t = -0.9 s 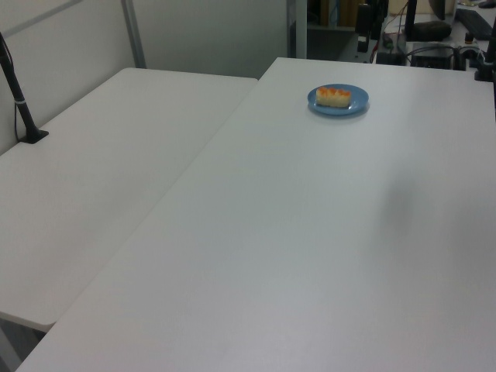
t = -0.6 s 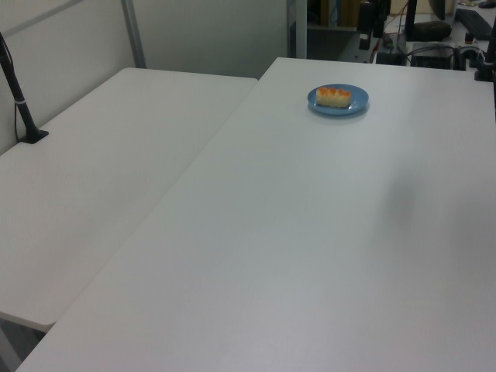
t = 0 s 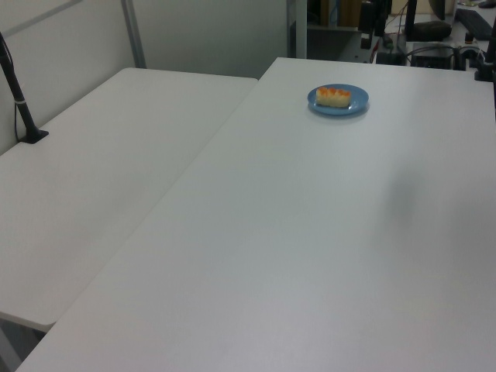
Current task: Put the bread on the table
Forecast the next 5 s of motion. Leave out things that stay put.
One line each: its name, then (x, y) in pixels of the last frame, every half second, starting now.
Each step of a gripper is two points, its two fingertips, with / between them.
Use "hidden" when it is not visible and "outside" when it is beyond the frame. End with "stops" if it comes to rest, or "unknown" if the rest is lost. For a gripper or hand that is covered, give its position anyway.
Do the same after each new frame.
bread roll with orange top: (333, 97) (333, 97) (333, 97) (333, 97) (333, 97) (332, 86) (323, 82) (302, 104) (341, 135) (377, 175) (380, 180)
gripper: (378, 37)/(366, 49) (368, 44)/(356, 58) (356, 59)/(342, 73) (354, 80)/(340, 94) (352, 91)/(337, 103) (341, 94)/(336, 97) (339, 77)/(336, 79) (315, 108)/(311, 111) (355, 133)/(352, 137) (390, 170)/(388, 175) (395, 170)/(390, 185)

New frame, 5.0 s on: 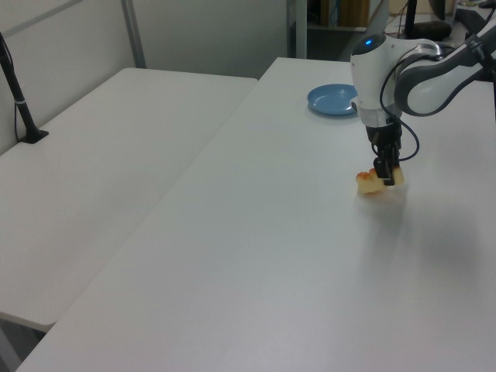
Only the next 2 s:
gripper: (395, 170)/(390, 185) (396, 161)/(388, 184) (389, 92)/(376, 108) (393, 31)/(376, 38) (393, 24)/(383, 32)

